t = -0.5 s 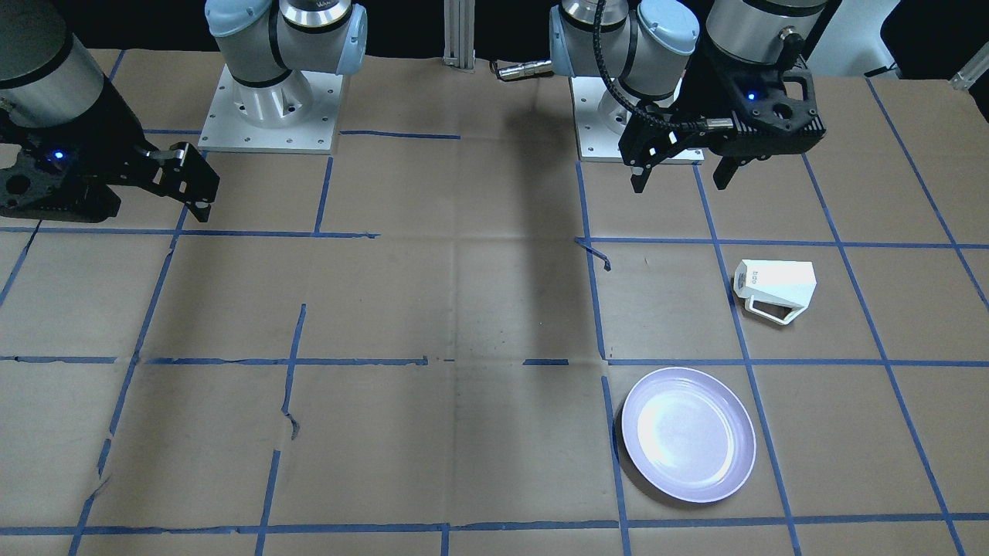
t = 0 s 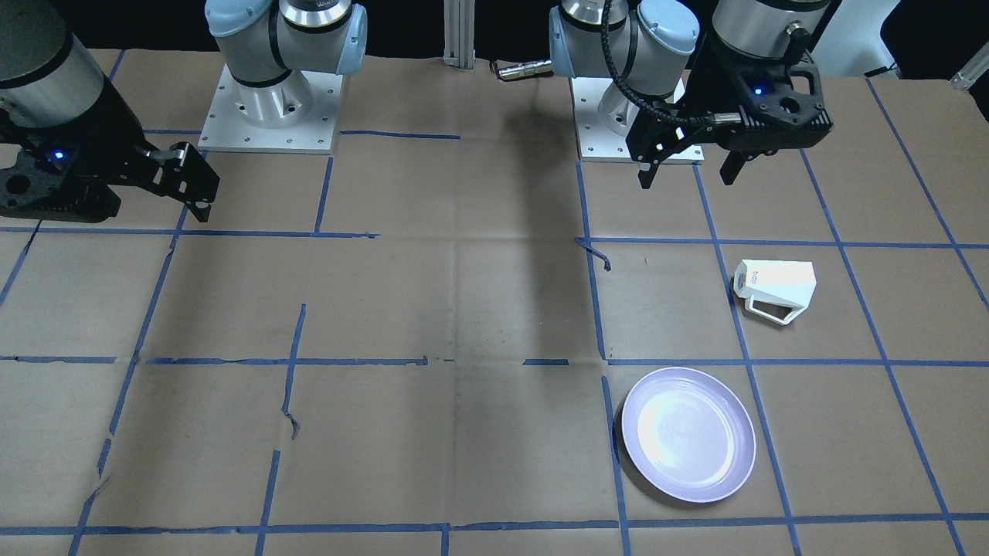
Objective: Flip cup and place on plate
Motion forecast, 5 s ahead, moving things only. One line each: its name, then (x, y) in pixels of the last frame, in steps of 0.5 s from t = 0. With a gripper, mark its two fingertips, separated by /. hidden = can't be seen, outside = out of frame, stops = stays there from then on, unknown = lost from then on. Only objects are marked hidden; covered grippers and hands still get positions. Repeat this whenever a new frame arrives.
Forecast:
white faceted cup with handle: (774, 287) (774, 287) (774, 287) (774, 287) (774, 287) (774, 287) (774, 287) (779, 288) (798, 290) (817, 291) (806, 327)
robot's left gripper: (721, 182)/(646, 186) (804, 176)/(730, 177) (909, 175)/(841, 166) (953, 217)/(901, 195) (909, 265)/(873, 235) (847, 287)/(826, 255) (803, 287)/(794, 257) (791, 277)/(788, 264) (814, 260)/(813, 259) (825, 261)/(823, 260) (781, 322)/(778, 321)

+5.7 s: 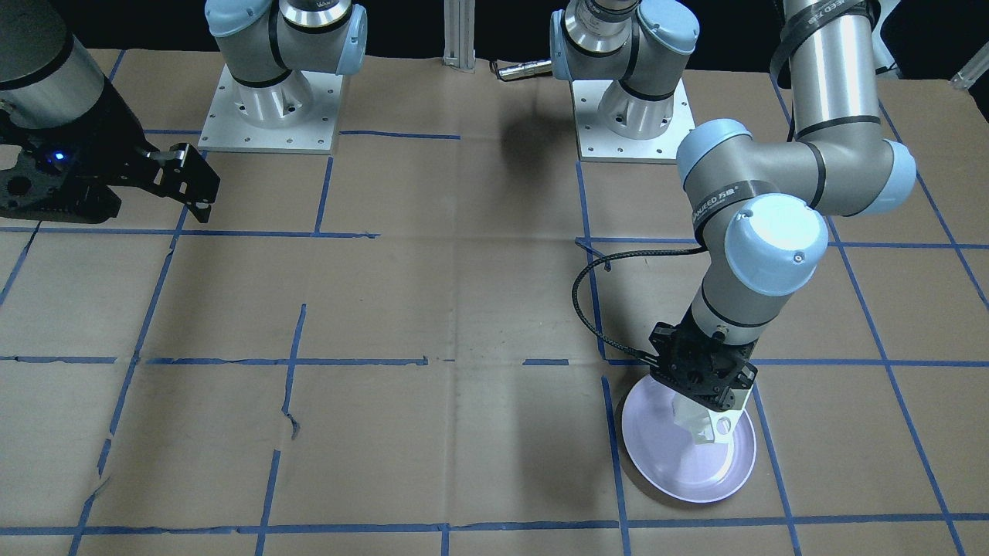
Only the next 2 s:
robot's left gripper: (690, 382)/(687, 380) (677, 388)/(674, 386) (681, 395)/(666, 387) (718, 386)/(659, 357) (720, 302)/(648, 283)

